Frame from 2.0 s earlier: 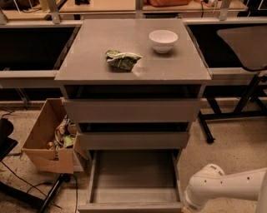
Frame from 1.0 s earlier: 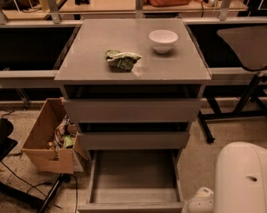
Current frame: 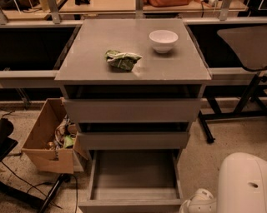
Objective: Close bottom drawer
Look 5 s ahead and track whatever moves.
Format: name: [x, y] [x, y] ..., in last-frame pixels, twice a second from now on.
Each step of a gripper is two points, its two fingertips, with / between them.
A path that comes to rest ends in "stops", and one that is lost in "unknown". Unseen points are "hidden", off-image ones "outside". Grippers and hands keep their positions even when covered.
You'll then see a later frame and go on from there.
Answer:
grey bottom drawer: [135, 178] [135, 173] [134, 168] [134, 164] [134, 160] [134, 157] [134, 154] stops
robot gripper with yellow fingers: outside [175, 208]/[178, 205] [174, 199]/[177, 196] [174, 197]/[177, 192] [174, 191]/[176, 187] [174, 185]/[178, 182] [174, 181]/[177, 177] [178, 179]/[181, 176] stops

